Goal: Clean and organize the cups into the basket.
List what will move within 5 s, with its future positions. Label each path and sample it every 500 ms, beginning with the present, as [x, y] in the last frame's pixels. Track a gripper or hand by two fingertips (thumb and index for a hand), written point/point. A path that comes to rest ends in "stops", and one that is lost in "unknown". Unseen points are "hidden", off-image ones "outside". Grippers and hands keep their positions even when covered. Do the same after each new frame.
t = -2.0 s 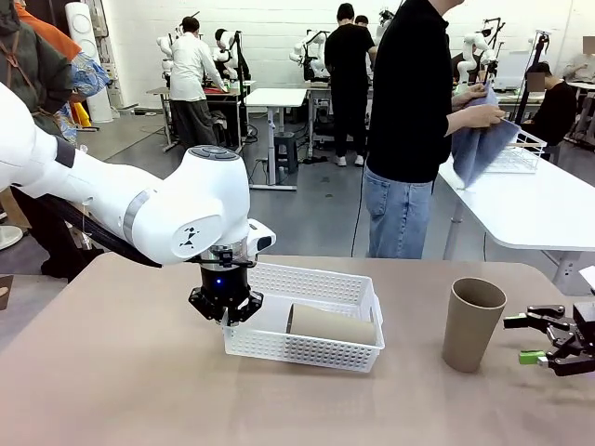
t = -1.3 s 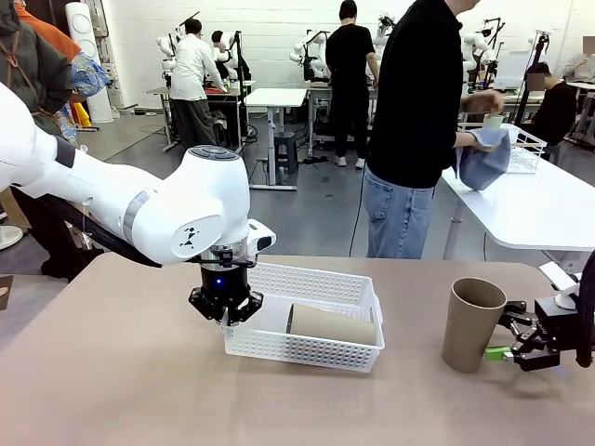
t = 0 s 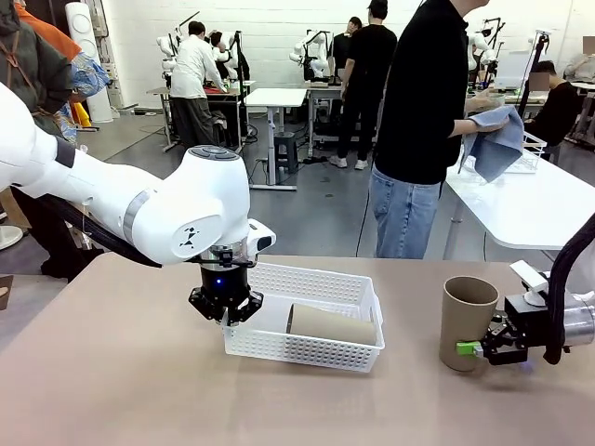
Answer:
brown cup: [467, 322] [471, 294] [476, 261] [480, 228] [447, 218] [377, 235] [348, 256] [342, 265] [337, 274] [333, 283] [329, 295]
blue cloth: [495, 141] [497, 125] [492, 124] [486, 123] [486, 126] hidden [508, 139] [503, 138] [503, 129] [502, 120] [501, 117]
hand on the right: [497, 122]/[509, 120] [489, 92]/[510, 95] [486, 93]/[509, 94] [484, 95]/[508, 94] [485, 98]/[508, 97] outside outside outside outside [497, 97]/[521, 94] [497, 98]/[518, 95]
robot's right gripper: [443, 327]/[451, 345] [446, 296]/[458, 320] [452, 216]/[463, 242] [450, 225]/[461, 250] [432, 226]/[439, 250] [381, 244]/[374, 260] [351, 264]/[347, 279] [347, 277]/[351, 292] [336, 287]/[344, 304] [332, 293]/[341, 311] [332, 290]/[342, 311]

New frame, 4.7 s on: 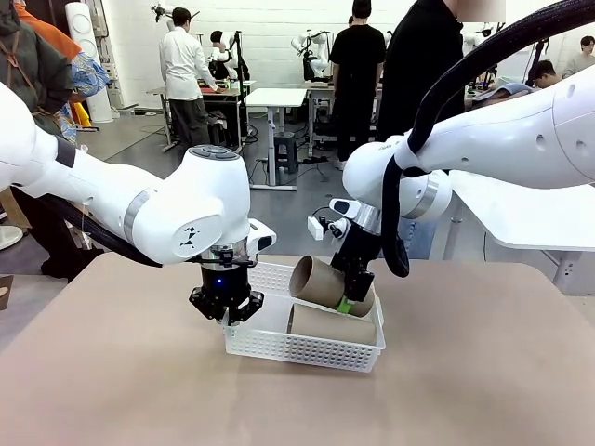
brown cup: [331, 287] [328, 300] stops
green cup: hidden hidden hidden hidden hidden hidden [490, 131] [488, 181] [485, 243] [482, 304] [482, 317]
blue cloth: [502, 116] [500, 117] [493, 119] [491, 126] hidden hidden [496, 149] [493, 150] [489, 151] [486, 153] [479, 147]
hand on the left: outside outside outside outside outside outside [491, 110]/[498, 113] [495, 112]/[501, 117] [500, 115]/[505, 121] [505, 117]/[509, 125] [496, 111]/[501, 115]
hand on the right: [497, 97]/[521, 94] [497, 98]/[517, 96] outside outside outside outside [512, 111]/[522, 116] [505, 152]/[522, 159] [495, 202]/[521, 212] [485, 253]/[520, 265] [514, 151]/[519, 160]
robot's right gripper: [331, 292]/[341, 312] [332, 289]/[344, 310] [331, 288]/[343, 309] [331, 275]/[342, 298] [354, 243]/[369, 272] [516, 183]/[552, 228] [593, 252]/outside outside outside stops

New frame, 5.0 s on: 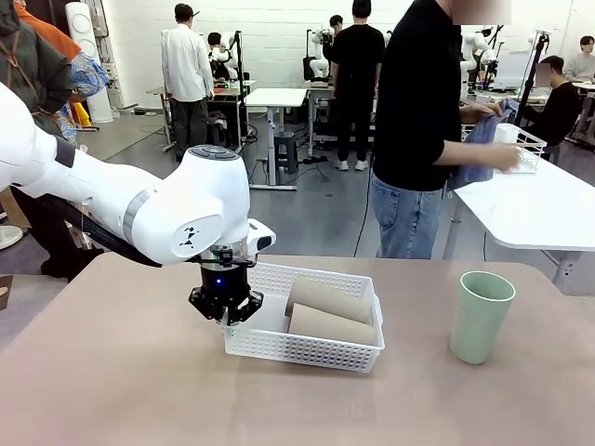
blue cloth: [479, 147] [463, 140] [453, 138] [463, 140] [481, 144] [491, 142] [494, 128] [508, 127] [544, 130] [532, 167] [515, 195]
hand on the left: [496, 111]/[501, 115] [478, 106]/[482, 112] [471, 104]/[474, 109] [479, 103]/[483, 108] [492, 98]/[497, 102] [505, 86]/[511, 89] [509, 71]/[516, 73] [516, 73]/[523, 74] [523, 87]/[529, 89] [502, 128]/[506, 131] outside
hand on the right: [514, 151]/[519, 160] [483, 128]/[486, 135] [468, 115]/[472, 119] [482, 114]/[488, 118] [498, 111]/[505, 117] [510, 111]/[518, 117] [523, 111]/[533, 116] [551, 111]/[561, 115] [581, 102]/[587, 111] [545, 152]/[547, 162] [554, 200]/[557, 207]
robot's right gripper: outside outside [590, 297]/outside [548, 321]/[571, 345] [547, 315]/[568, 340] [546, 316]/[567, 344] [517, 325]/[536, 356] [507, 321]/[527, 352] [490, 320]/[511, 351] [481, 319]/[502, 349] [470, 314]/[490, 342]

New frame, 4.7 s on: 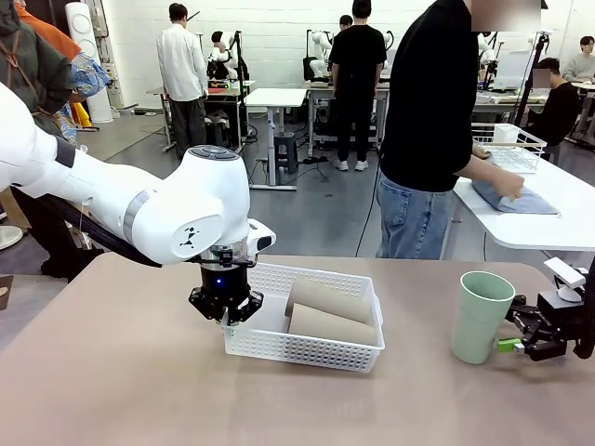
green cup: [482, 317] [477, 315] [472, 314] [468, 313] [465, 312] [463, 310] [471, 300] [482, 259] [446, 241] [398, 229] [357, 227]
blue cloth: [512, 194] [514, 195] [515, 195] [519, 191] [523, 190] [526, 200] stops
hand on the left: [486, 154]/[491, 157] outside outside outside [509, 157]/[512, 164] outside outside outside outside outside outside
hand on the right: [517, 189]/[517, 198] [556, 203]/[558, 211] [550, 203]/[552, 211] [532, 192]/[532, 201] [522, 185]/[523, 195] [549, 198]/[558, 203] [535, 196]/[548, 198] [483, 197]/[490, 200] outside outside outside
robot's right gripper: [477, 317]/[497, 346] [467, 315]/[486, 342] [456, 316]/[476, 342] [447, 318]/[468, 343] [436, 325]/[451, 342] [438, 328]/[446, 338] [447, 313]/[464, 335] [455, 271]/[470, 290] [455, 271]/[469, 289] [437, 263]/[453, 285] [353, 253]/[358, 269]

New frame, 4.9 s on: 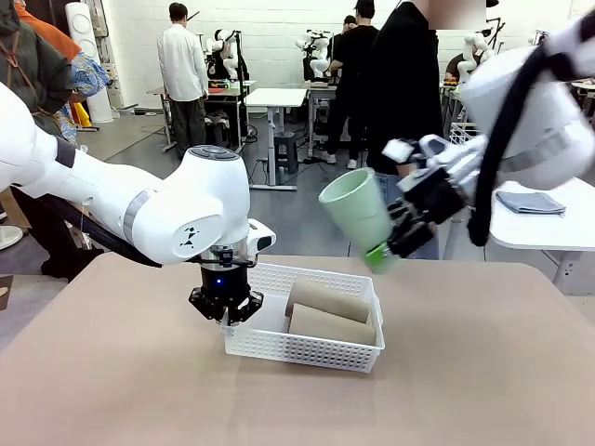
green cup: [360, 219] [346, 258] [339, 277] [339, 287] [339, 293] [338, 296] stops
hand on the right: outside [449, 228]/[443, 236] [447, 236]/[441, 245] [447, 241]/[441, 250] [451, 239]/[444, 248] [453, 239]/[445, 248] stops
robot's right gripper: [362, 244]/[369, 261] [350, 288]/[355, 304] [349, 294]/[356, 310] [347, 305]/[360, 323] [348, 304]/[364, 325] [347, 304]/[364, 325] [353, 290]/[369, 312] [391, 243]/[417, 266] [482, 244]/[522, 276] [488, 252]/[527, 285] [487, 251]/[526, 284]

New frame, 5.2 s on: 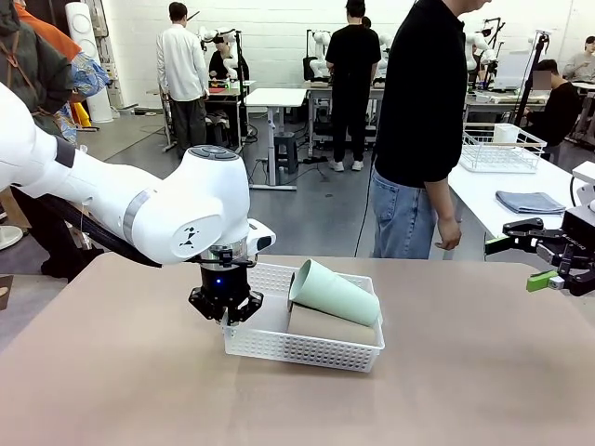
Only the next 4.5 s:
robot's right gripper: [487, 251]/[526, 284] [487, 251]/[526, 284] [490, 238]/[522, 265] [514, 225]/[523, 216] [547, 270]/[549, 244] outside outside outside outside outside

